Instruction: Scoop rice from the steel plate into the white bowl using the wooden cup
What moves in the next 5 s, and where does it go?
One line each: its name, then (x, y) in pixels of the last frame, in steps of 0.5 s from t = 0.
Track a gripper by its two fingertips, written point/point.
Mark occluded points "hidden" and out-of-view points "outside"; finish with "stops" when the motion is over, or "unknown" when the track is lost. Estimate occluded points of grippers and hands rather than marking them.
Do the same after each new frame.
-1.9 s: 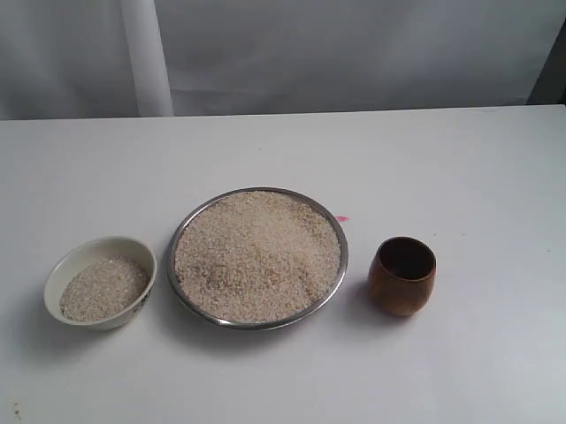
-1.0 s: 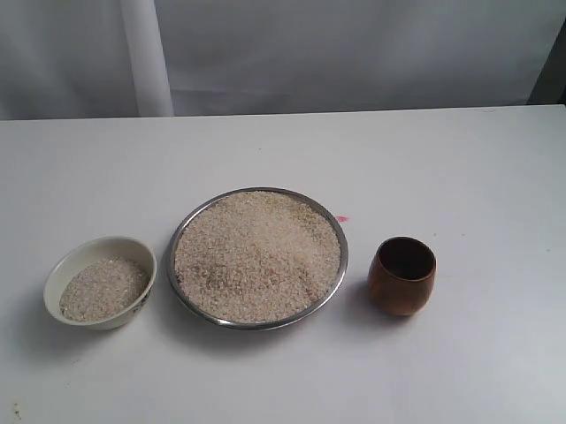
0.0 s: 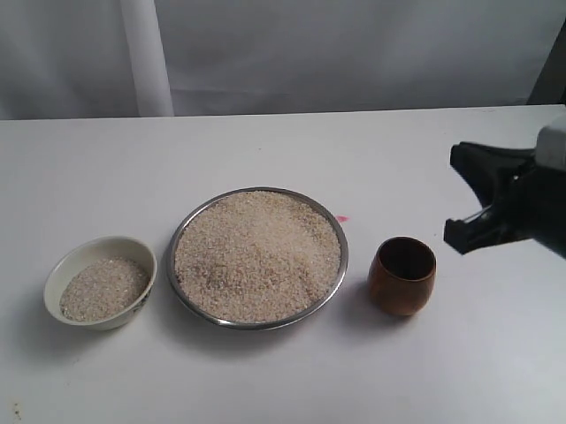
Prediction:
robot's right gripper: (457, 155)/(457, 155) (460, 228)/(460, 228) (466, 280)/(466, 280) (460, 319)/(460, 319) (448, 331)/(450, 330) (409, 341)/(478, 304) (409, 332)/(479, 299) (381, 304)/(449, 268) (361, 300)/(425, 265) (351, 281)/(413, 251) (349, 277)/(411, 248)

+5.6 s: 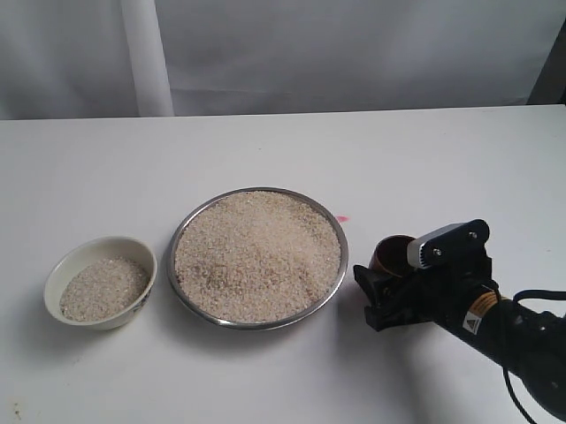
brown wooden cup: (401, 274) (401, 266) (422, 216) (399, 152) (345, 161) hidden hidden (308, 237) (306, 238) (296, 240) (289, 242)
robot's right gripper: (357, 272)/(403, 250) (358, 271)/(403, 242) (397, 227)/(444, 180) (379, 174)/(378, 103) (346, 191)/(321, 137) (347, 216)/(318, 169) (327, 227)/(301, 183) (321, 241)/(290, 199) (316, 250)/(284, 209) (298, 259)/(269, 215) (294, 271)/(266, 226)

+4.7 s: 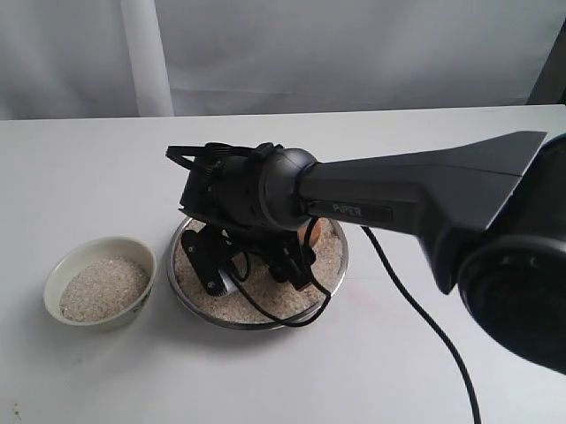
brown wooden cup: (291, 241) (287, 242) (285, 245) (278, 248) (266, 252) (257, 253) (252, 248) (242, 239) (228, 212) (214, 182) (169, 182)
steel plate of rice: (257, 258) (257, 259) (256, 260) (252, 262) (247, 262) stops
robot's right gripper: (297, 262)/(269, 218) (291, 275)/(265, 229) (284, 284)/(265, 236) (268, 291)/(256, 242) (249, 294)/(245, 245) (236, 292)/(236, 243) (229, 283)/(231, 236) (217, 273)/(220, 226) (201, 250)/(216, 207) (187, 219)/(196, 162) (128, 189)/(137, 121)

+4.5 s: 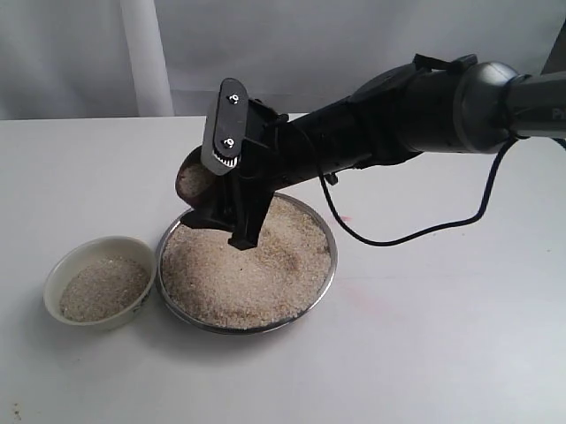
brown wooden cup: (214, 182) (169, 182) (124, 181) (118, 192) (113, 199) (105, 199) (95, 195) (89, 191) (86, 189) (84, 184) (205, 154)
robot's right gripper: (187, 219)/(196, 162) (128, 189)/(137, 121) (93, 206)/(92, 136) (100, 233)/(76, 172) (109, 227)/(75, 175) (104, 221)/(59, 177) (97, 217)/(45, 180) (88, 210)/(30, 179) (85, 208)/(22, 184) (84, 203)/(29, 167) (195, 186)/(178, 120)

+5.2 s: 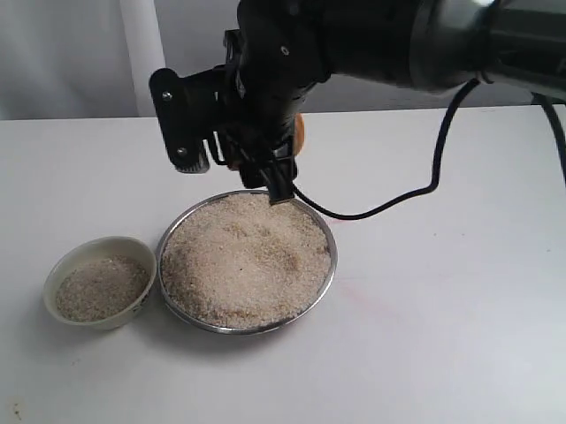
brown wooden cup: (264, 137) (288, 173) (281, 211) (261, 224) (249, 233) (236, 241) (234, 245) (232, 244) (225, 234) (211, 216) (191, 182)
robot's right gripper: (263, 171)/(244, 109) (296, 204)/(266, 160) (292, 227)/(261, 187) (267, 241)/(235, 201) (251, 259)/(218, 217) (232, 273)/(207, 225) (230, 281)/(216, 230) (210, 285)/(205, 233) (198, 269)/(203, 220) (184, 256)/(192, 211) (182, 216)/(187, 162)

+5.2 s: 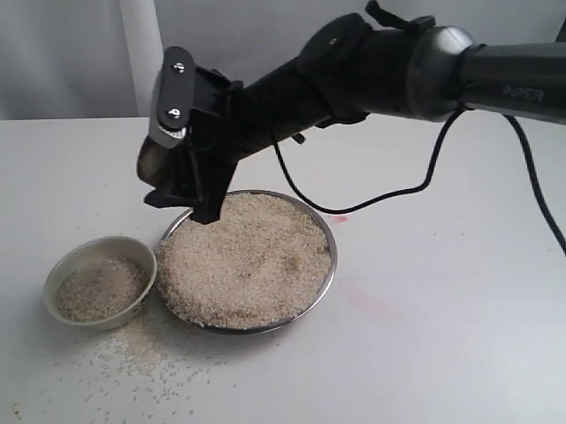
brown wooden cup: (179, 159) (96, 174) (99, 207) (96, 210) (100, 210) (103, 202) (104, 198) (106, 197) (206, 152) hidden hidden
robot's right gripper: (150, 197)/(156, 138) (54, 218)/(43, 144) (79, 248)/(51, 186) (100, 246)/(58, 196) (114, 238)/(65, 196) (123, 227)/(66, 195) (128, 216)/(66, 195) (128, 211)/(65, 194) (181, 165)/(159, 100) (298, 167)/(276, 113) (301, 209)/(272, 167)

